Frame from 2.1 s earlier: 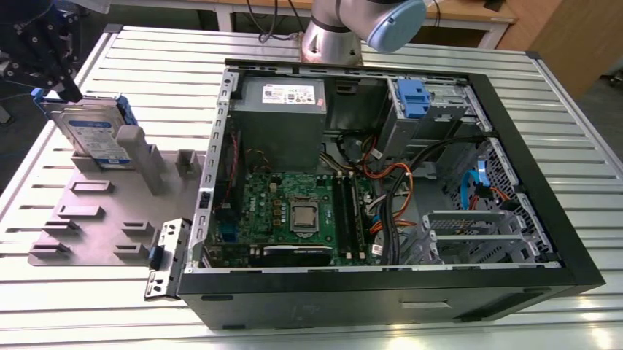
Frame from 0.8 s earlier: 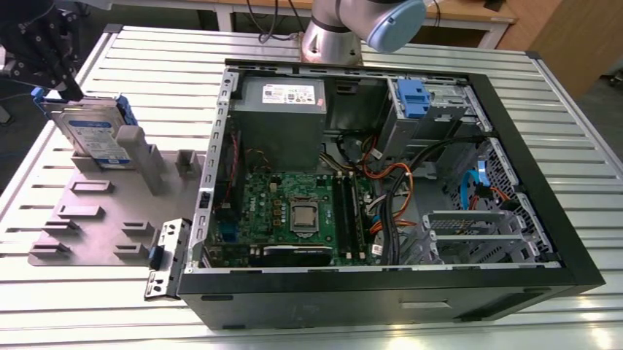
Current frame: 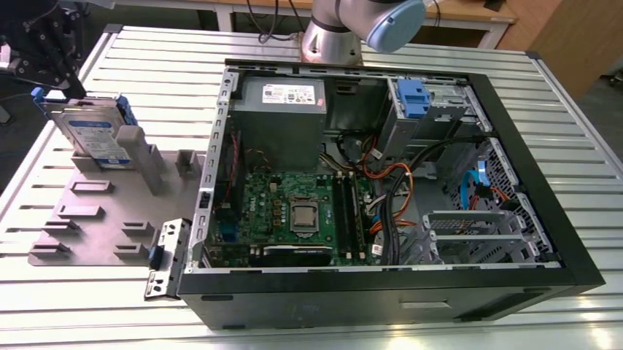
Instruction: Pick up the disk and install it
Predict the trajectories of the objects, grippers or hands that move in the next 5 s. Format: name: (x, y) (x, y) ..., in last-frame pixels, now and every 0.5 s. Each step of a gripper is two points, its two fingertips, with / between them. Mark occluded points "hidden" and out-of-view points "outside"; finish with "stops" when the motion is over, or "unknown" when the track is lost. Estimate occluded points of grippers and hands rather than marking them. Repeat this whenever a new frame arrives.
black robot gripper: (75, 98)/(83, 94) (73, 101)/(84, 91) (72, 104)/(86, 88) (70, 106)/(88, 86) (68, 109)/(90, 83) (70, 113)/(91, 86) (73, 117)/(92, 90) (75, 120)/(93, 93) (77, 123)/(93, 97) stops

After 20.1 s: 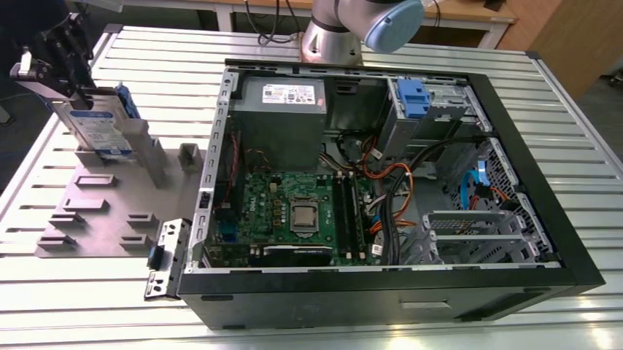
hard disk in blue caddy: (99, 122) (99, 122) (98, 121) (96, 117) (92, 110) (88, 103) (85, 98) (84, 96) (83, 93) (81, 90) (80, 87)
black robot gripper: (86, 109)/(92, 95) (85, 108)/(91, 94) (84, 107)/(90, 94) (81, 102)/(87, 89) (75, 94)/(82, 81) (70, 86)/(77, 73) (66, 80)/(73, 67) (64, 79)/(71, 65) (61, 74)/(69, 60) (59, 70)/(66, 56) (57, 67)/(64, 54)

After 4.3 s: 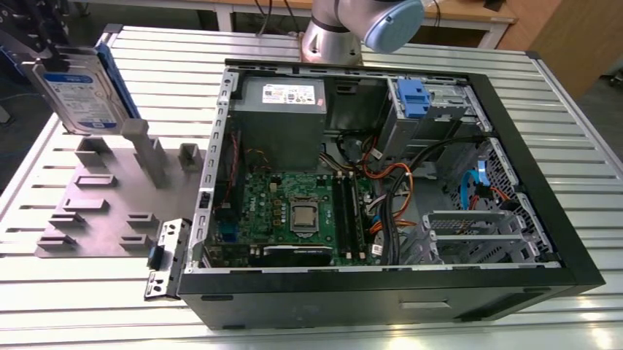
hard disk in blue caddy: (82, 90) (80, 88) (79, 86) (78, 84) (76, 82) (73, 74) (67, 62) (63, 55) (61, 52) stops
black robot gripper: (59, 71)/(67, 57) (57, 68)/(65, 55) (55, 66)/(63, 52) (53, 63)/(61, 49) (51, 60)/(59, 47) (45, 50)/(53, 37) (35, 35)/(44, 21) (29, 27)/(38, 13) (26, 23)/(35, 10) stops

